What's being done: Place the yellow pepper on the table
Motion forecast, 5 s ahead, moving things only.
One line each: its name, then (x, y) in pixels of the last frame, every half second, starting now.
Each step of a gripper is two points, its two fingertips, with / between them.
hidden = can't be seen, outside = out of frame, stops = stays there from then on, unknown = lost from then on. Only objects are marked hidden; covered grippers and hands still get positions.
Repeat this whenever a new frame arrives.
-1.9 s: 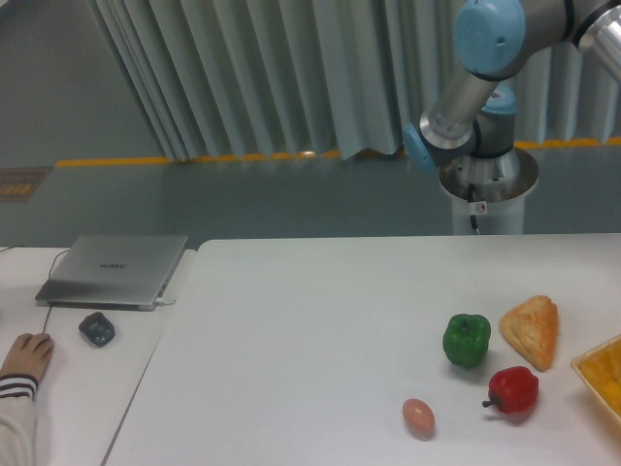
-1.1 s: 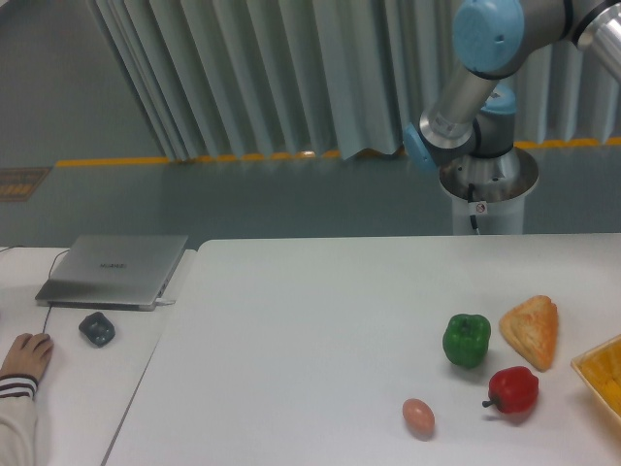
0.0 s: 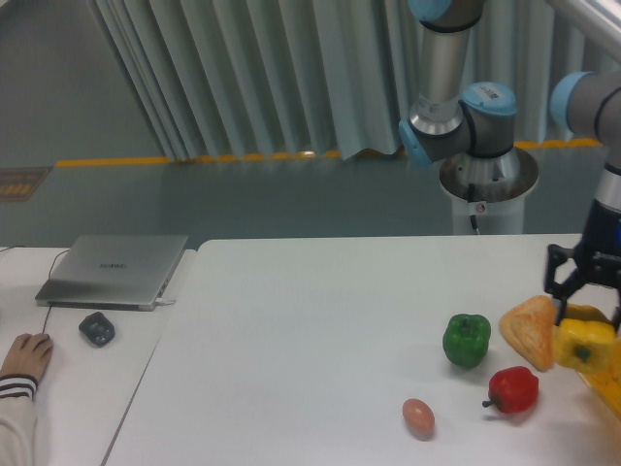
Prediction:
yellow bell pepper: (584, 340) (544, 332) (504, 325) (464, 317) (443, 315) (419, 331) (396, 346) (396, 349) (397, 351) (406, 355) (410, 355)
gripper: (600, 330)/(561, 321) (522, 332)/(486, 322) (480, 331)/(448, 320) (481, 318)/(454, 302) (446, 306)/(425, 289) (413, 320)/(394, 303) (406, 346)/(385, 334) (409, 350)/(384, 336) (410, 351)/(385, 337) (413, 351)/(383, 334) (415, 352)/(378, 331)

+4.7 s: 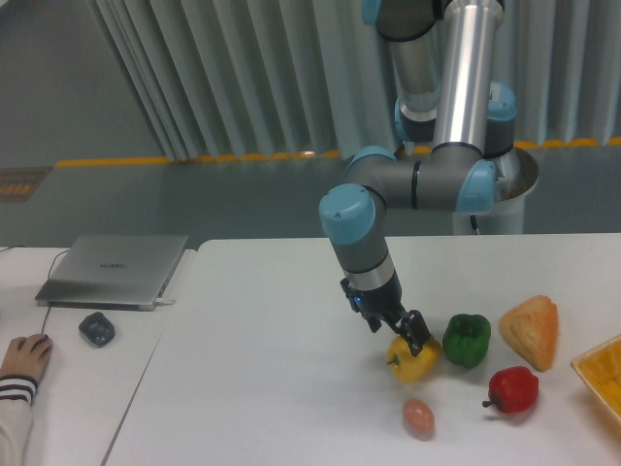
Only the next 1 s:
gripper: (417, 353)/(380, 332) (414, 350)/(377, 329) (440, 329)/(411, 303)

